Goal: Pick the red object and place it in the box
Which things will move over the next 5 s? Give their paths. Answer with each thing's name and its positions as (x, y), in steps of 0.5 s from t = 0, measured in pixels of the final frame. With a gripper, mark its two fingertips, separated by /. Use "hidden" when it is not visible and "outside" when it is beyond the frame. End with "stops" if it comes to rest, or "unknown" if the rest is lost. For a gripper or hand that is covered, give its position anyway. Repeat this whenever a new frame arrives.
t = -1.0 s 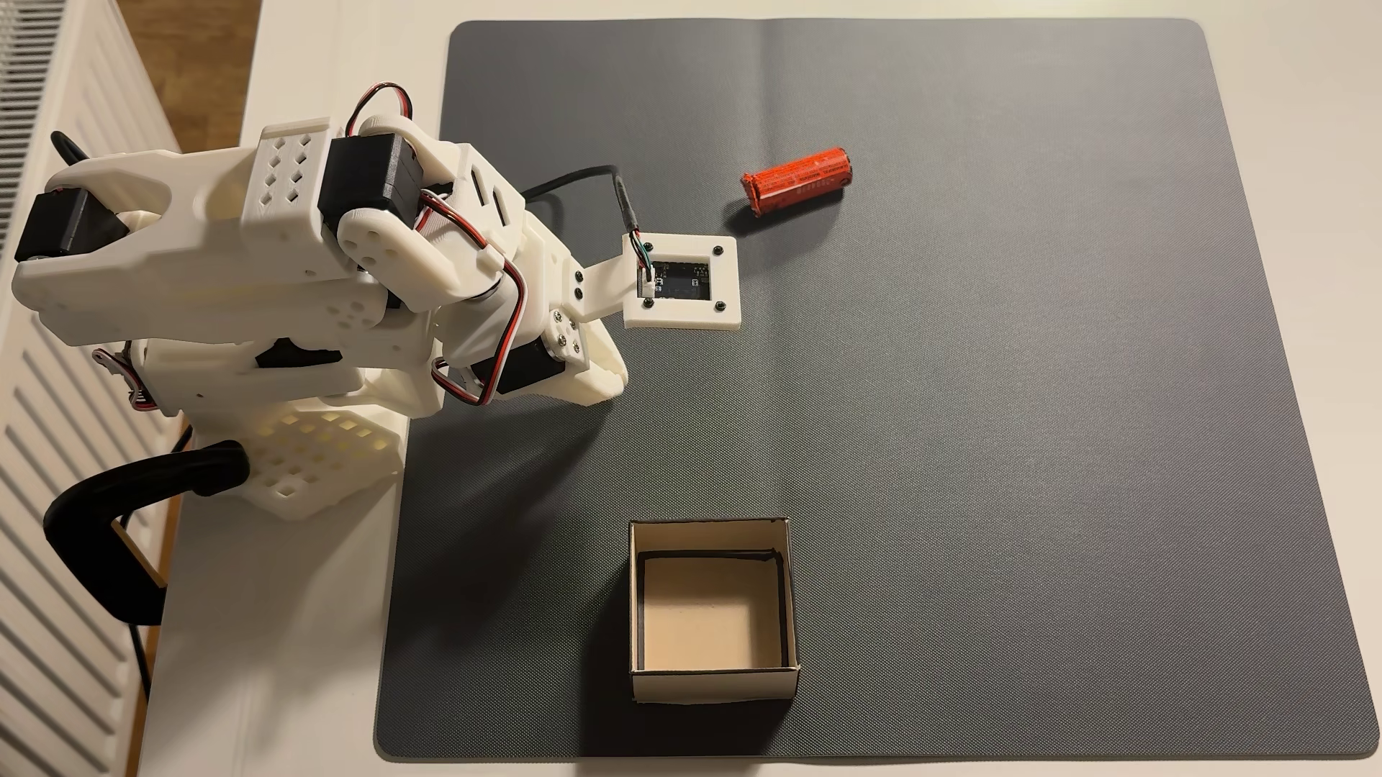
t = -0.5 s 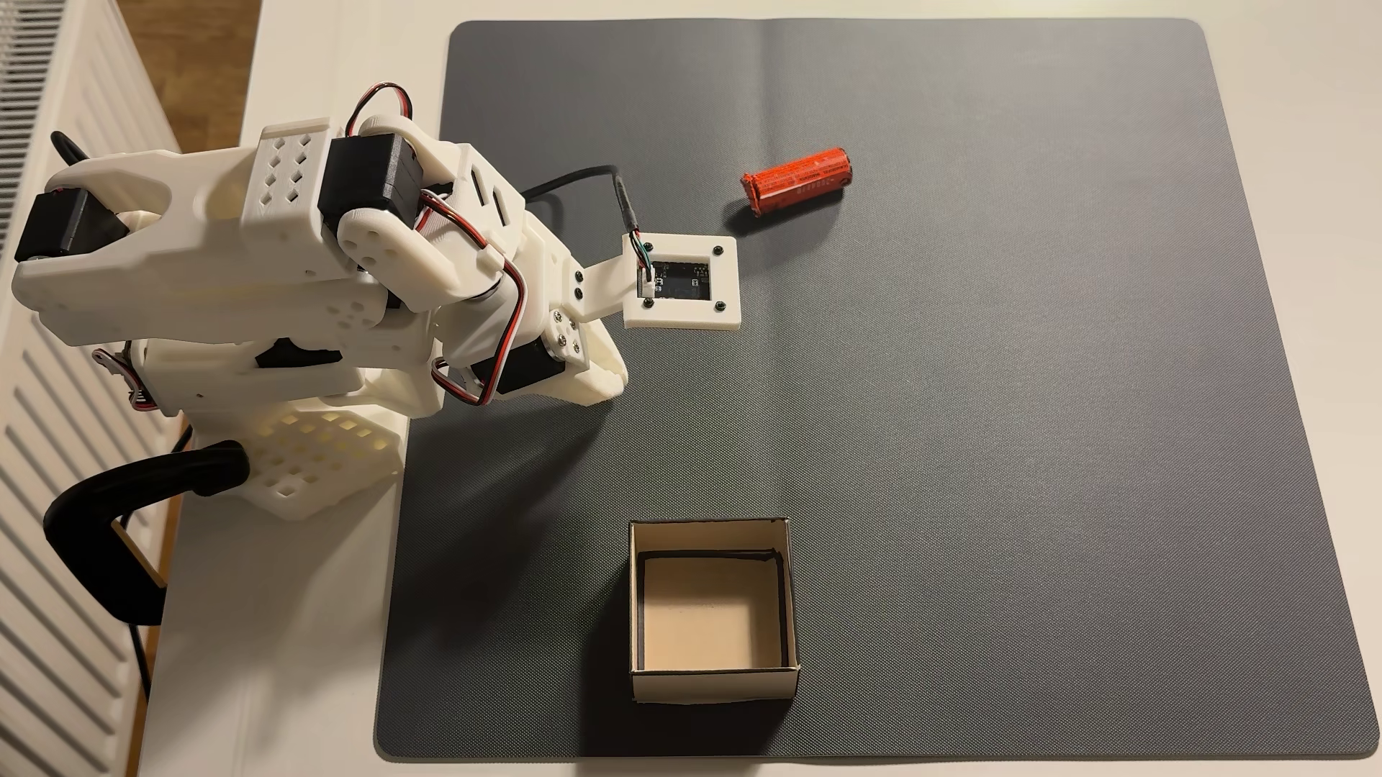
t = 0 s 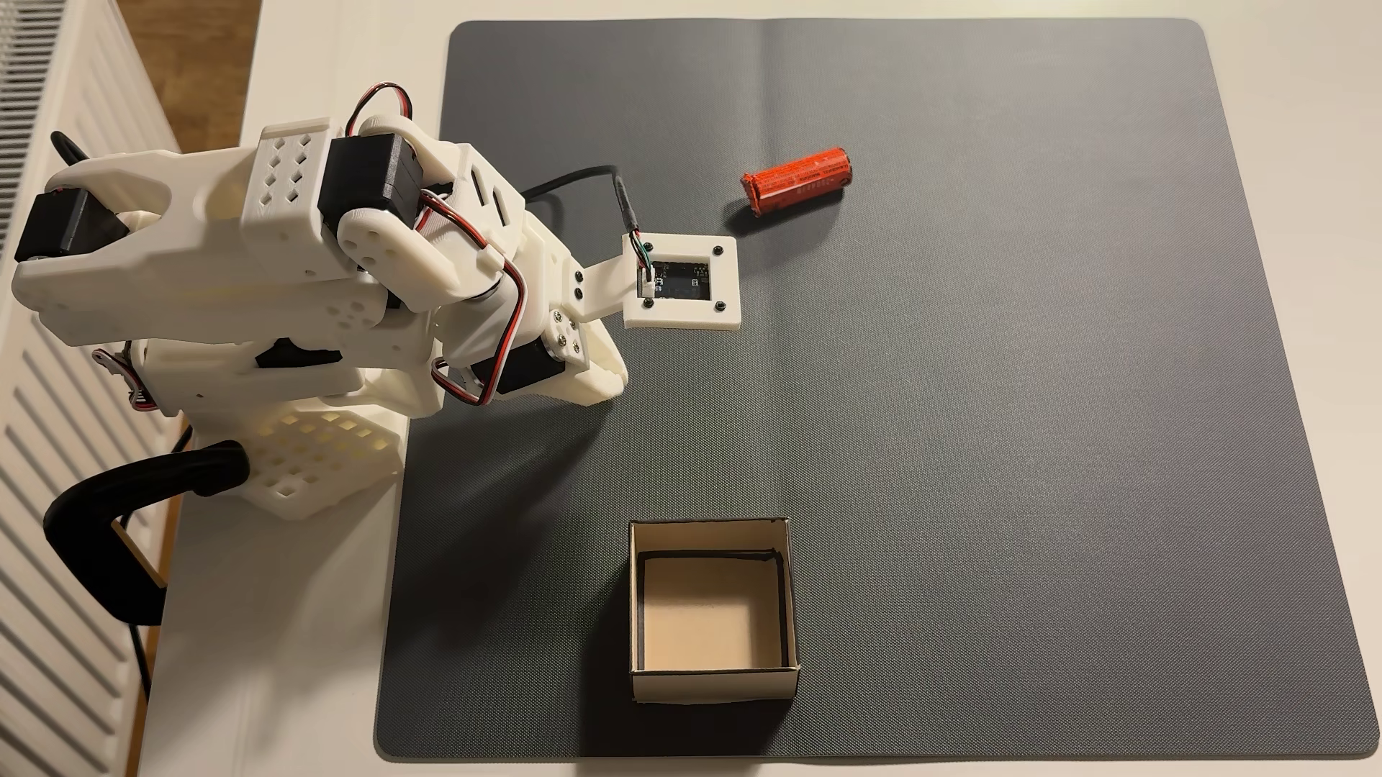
gripper: (663, 397)/(663, 397) (715, 343)/(715, 343) (751, 132)/(751, 132) (744, 121)/(744, 121) (821, 137)/(794, 154) (844, 136)/(803, 161) (840, 159)/(799, 182) (845, 175)/(805, 197) (849, 185)/(809, 206) (852, 192)/(833, 201) (882, 127)/(863, 141)

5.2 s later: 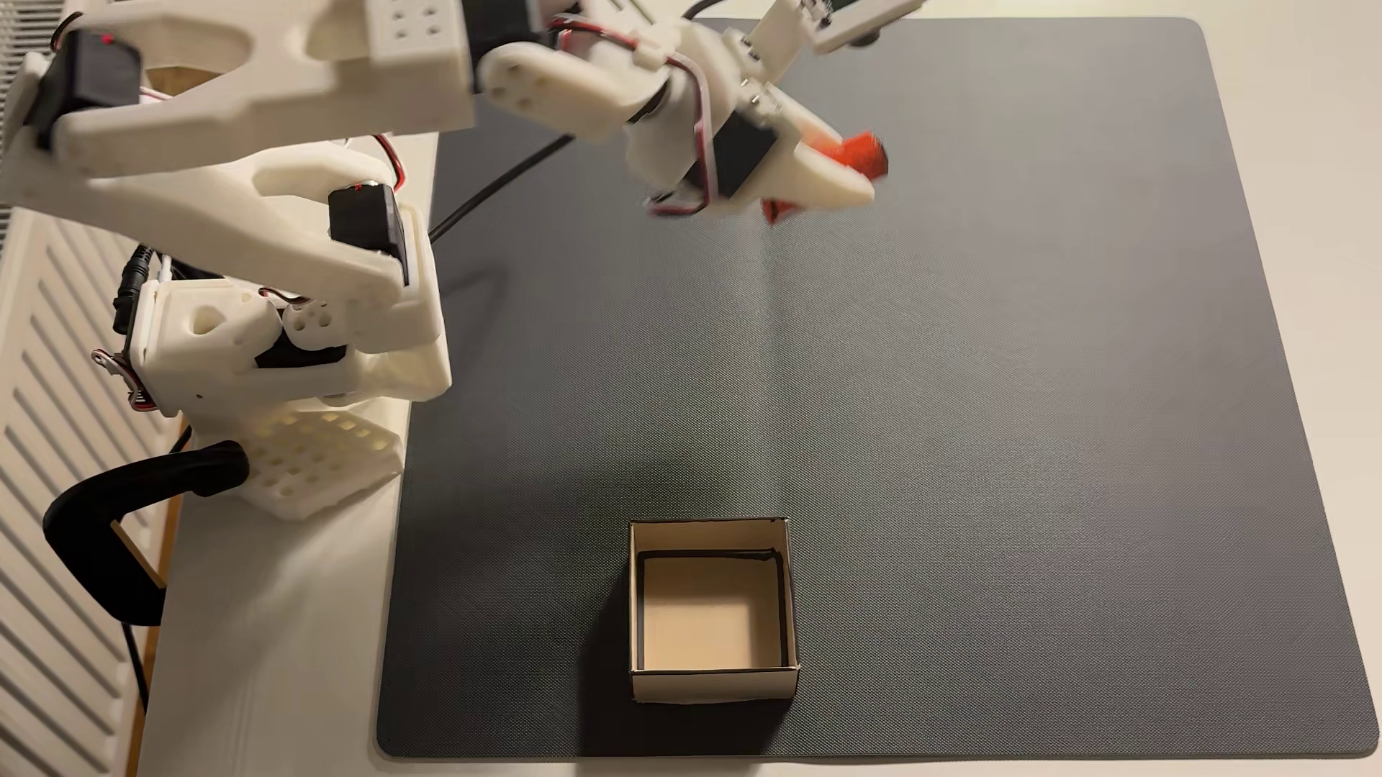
red cylindrical battery: (823, 177) (719, 419) (669, 492) (651, 528) (647, 559) (657, 586) (702, 589) stops
gripper: (897, 170)/(879, 187) (801, 430)/(783, 439) (730, 500)/(715, 507) (708, 550)/(694, 554) (705, 565)/(690, 569) (722, 547)/(680, 553) (776, 416)/(723, 424) (755, 341)/(752, 341) (726, 380)/(723, 380) (665, 406)/(662, 406) (665, 407)/(662, 406)

